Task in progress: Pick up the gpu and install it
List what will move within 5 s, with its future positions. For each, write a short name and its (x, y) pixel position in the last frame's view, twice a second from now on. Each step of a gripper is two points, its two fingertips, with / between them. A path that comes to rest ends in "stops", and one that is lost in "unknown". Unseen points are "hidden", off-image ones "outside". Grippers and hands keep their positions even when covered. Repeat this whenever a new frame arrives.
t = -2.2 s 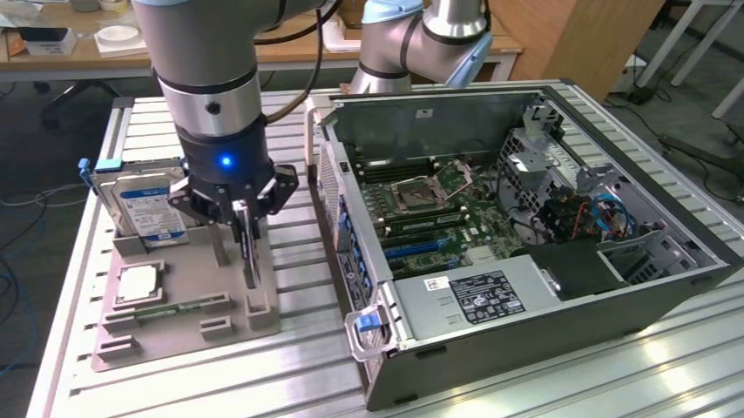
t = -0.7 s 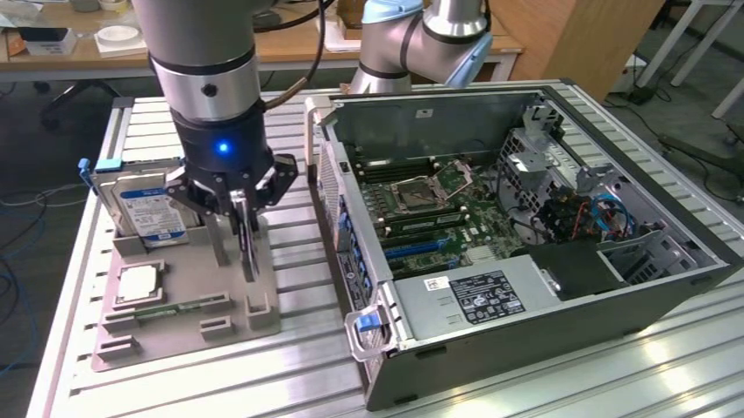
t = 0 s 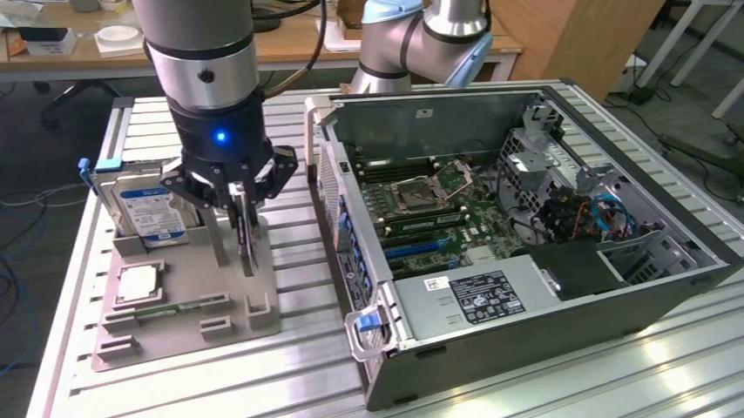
black graphics card: (243, 230) (242, 227) (242, 225) (242, 224) (242, 222) (241, 217) (239, 210) (238, 204) (237, 196) (235, 189) (234, 183)
gripper: (252, 223)/(237, 226) (251, 220)/(236, 222) (251, 219)/(236, 222) (251, 219)/(236, 222) (251, 217)/(236, 220) (250, 213)/(235, 215) (249, 206)/(234, 209) (248, 200)/(232, 202) (247, 194)/(231, 196) (246, 187)/(229, 190) (245, 180)/(228, 183)

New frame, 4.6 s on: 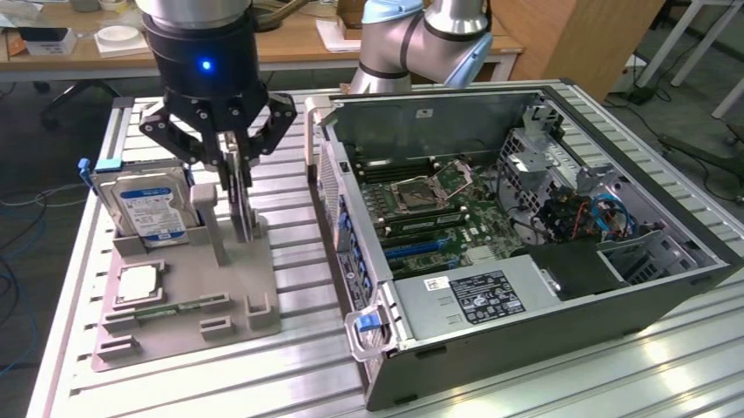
black graphics card: (235, 188) (234, 181) (233, 175) (232, 169) (231, 163) (231, 160) (231, 156) (230, 153) (231, 151) (236, 150) (242, 150)
gripper: (245, 186)/(229, 188) (244, 179)/(228, 181) (243, 174)/(227, 176) (242, 168)/(225, 170) (241, 162)/(224, 165) (240, 157)/(223, 159) (240, 153)/(222, 155) (240, 153)/(222, 155) (242, 153)/(225, 155) (247, 153)/(229, 154) (253, 152)/(235, 154)

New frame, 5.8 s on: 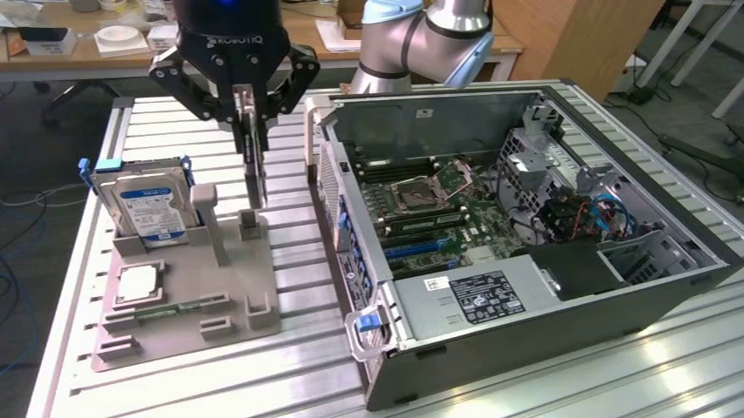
black graphics card: (250, 149) (257, 148) (263, 147) (270, 147) (277, 146) (283, 145) (289, 144) (296, 144) (303, 144) (309, 143) (315, 142)
gripper: (262, 151)/(244, 153) (267, 151)/(250, 152) (272, 150)/(255, 152) (278, 149)/(261, 151) (284, 149)/(267, 150) (291, 148)/(274, 150) (297, 148)/(280, 149) (302, 147)/(286, 149) (308, 146)/(292, 148) (314, 146)/(298, 147) (319, 145)/(303, 147)

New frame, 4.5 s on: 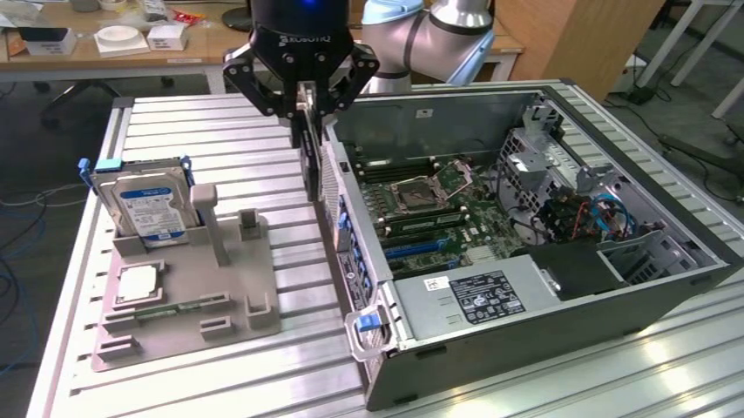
black graphics card: (309, 143) (315, 142) (321, 141) (328, 140) (333, 140) (339, 140) (345, 139) (351, 139) (357, 139) (362, 138) (367, 138)
gripper: (314, 146)/(298, 147) (319, 145)/(303, 147) (325, 145)/(309, 146) (331, 144)/(315, 146) (336, 144)/(320, 145) (341, 143)/(325, 145) (346, 143)/(330, 144) (351, 142)/(336, 144) (356, 142)/(341, 143) (362, 141)/(346, 143) (367, 141)/(352, 142)

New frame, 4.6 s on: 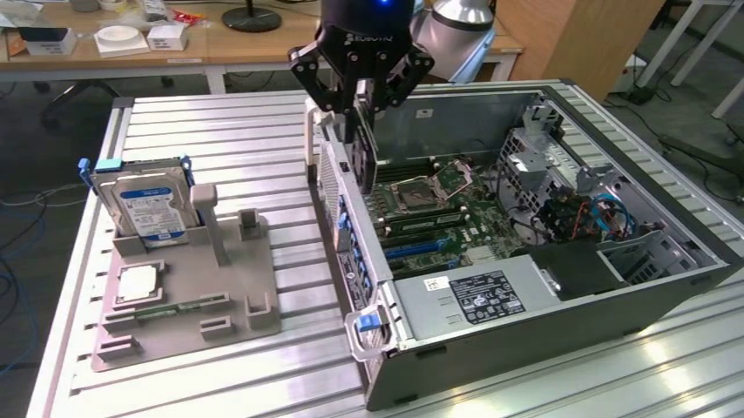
black graphics card: (363, 138) (369, 138) (374, 138) (380, 137) (386, 137) (391, 137) (395, 136) (400, 136) (407, 135) (413, 135) (417, 135)
gripper: (363, 141)/(348, 142) (368, 140)/(353, 142) (373, 140)/(358, 141) (378, 139)/(363, 141) (383, 139)/(368, 140) (388, 138)/(373, 140) (393, 138)/(379, 139) (399, 137)/(384, 139) (405, 137)/(391, 138) (410, 138)/(396, 139) (413, 138)/(399, 140)

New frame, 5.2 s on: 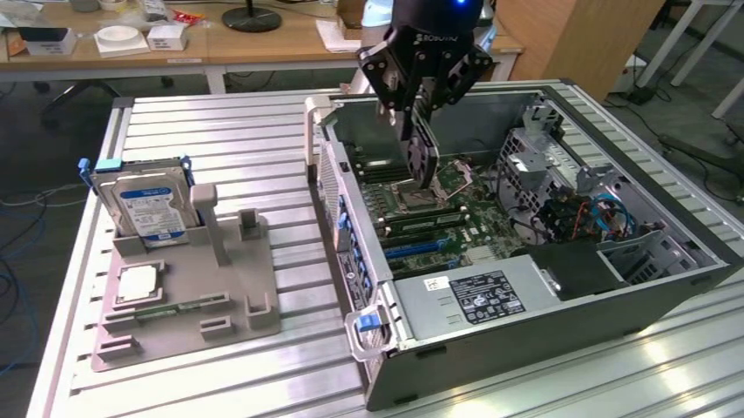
black graphics card: (418, 135) (424, 135) (427, 134) (431, 134) (436, 133) (442, 133) (447, 132) (451, 132) (456, 131) (461, 130) (467, 130)
gripper: (415, 138)/(401, 139) (420, 137)/(406, 139) (423, 136)/(409, 138) (427, 136)/(413, 137) (431, 135)/(417, 137) (436, 135)/(423, 136) (441, 134)/(428, 136) (446, 134)/(433, 135) (451, 133)/(438, 135) (456, 133)/(443, 134) (462, 132)/(449, 134)

